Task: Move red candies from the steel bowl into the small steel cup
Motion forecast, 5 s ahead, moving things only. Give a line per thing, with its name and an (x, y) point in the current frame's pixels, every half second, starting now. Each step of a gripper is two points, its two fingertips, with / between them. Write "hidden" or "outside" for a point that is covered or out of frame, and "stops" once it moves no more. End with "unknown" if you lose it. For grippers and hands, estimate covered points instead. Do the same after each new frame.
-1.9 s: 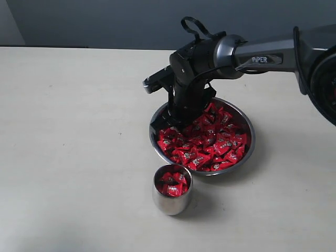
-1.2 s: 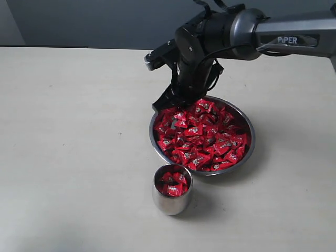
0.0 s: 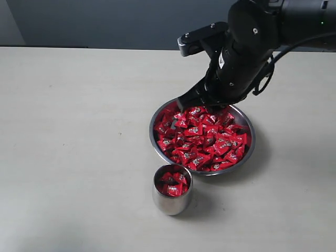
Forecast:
red wrapped candy: (217, 111) (193, 133) (184, 154) (177, 173) (176, 180) (174, 181) (171, 180) stops
robot's right gripper: (206, 111)/(214, 107) (178, 130)/(187, 127) (166, 152)/(175, 148) (155, 175)/(163, 169) (154, 180)/(161, 174) (151, 182)/(163, 172) (150, 167)/(162, 156) (188, 106)/(201, 97) (215, 112)/(225, 110) (213, 137)/(230, 133) (215, 149)/(232, 146)

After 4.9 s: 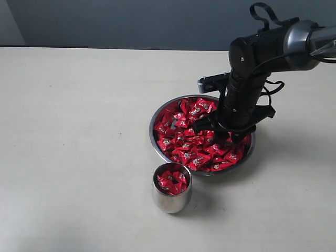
red wrapped candy: (222, 147) (224, 149) (225, 150) (224, 150) (215, 136) (186, 139) (176, 151) (172, 165) (167, 180) (166, 183) (165, 183)
robot's right gripper: (215, 147)/(231, 143) (216, 152)/(232, 148) (216, 153)/(231, 150) (219, 152)/(228, 149) (218, 132)/(227, 130) (194, 127)/(204, 124) (169, 162)/(178, 156) (160, 176)/(169, 169) (160, 181)/(169, 173) (160, 182)/(169, 174) (159, 183)/(170, 173)

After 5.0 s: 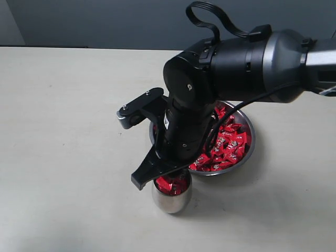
red wrapped candy: hidden (210, 131) (210, 131) (210, 131) (210, 131) (210, 131) (211, 133) (211, 133) (211, 133) (211, 134) (213, 138)
robot's right gripper: (159, 183)/(170, 173) (155, 174)/(168, 164) (170, 136)/(182, 126) (216, 101)/(230, 96) (201, 113)/(213, 109) (216, 134)/(228, 129) (204, 138)/(216, 134) (195, 128)/(206, 124) (191, 125)/(203, 122) (195, 137)/(207, 134) (204, 144)/(216, 140)

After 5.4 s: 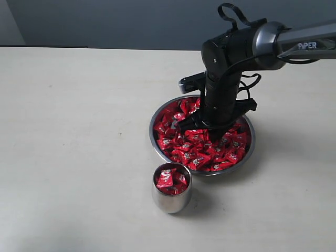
red wrapped candy: (212, 139) (214, 124) (192, 117) (184, 148) (178, 175) (177, 181) (177, 183) (178, 180) stops
robot's right gripper: (211, 143)/(212, 143) (213, 128)/(213, 128) (189, 117)/(189, 117) (167, 159)/(167, 159) (177, 173)/(178, 172) (167, 183)/(168, 183) (164, 184)/(169, 180) (157, 182)/(170, 170) (159, 161)/(172, 149) (183, 93)/(191, 87) (213, 51)/(213, 51)

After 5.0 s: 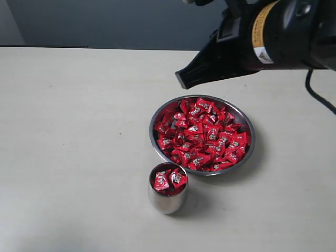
robot's right gripper: (213, 51)/(213, 51) (238, 32)/(238, 32) (274, 19)/(274, 19) outside outside outside outside outside stops

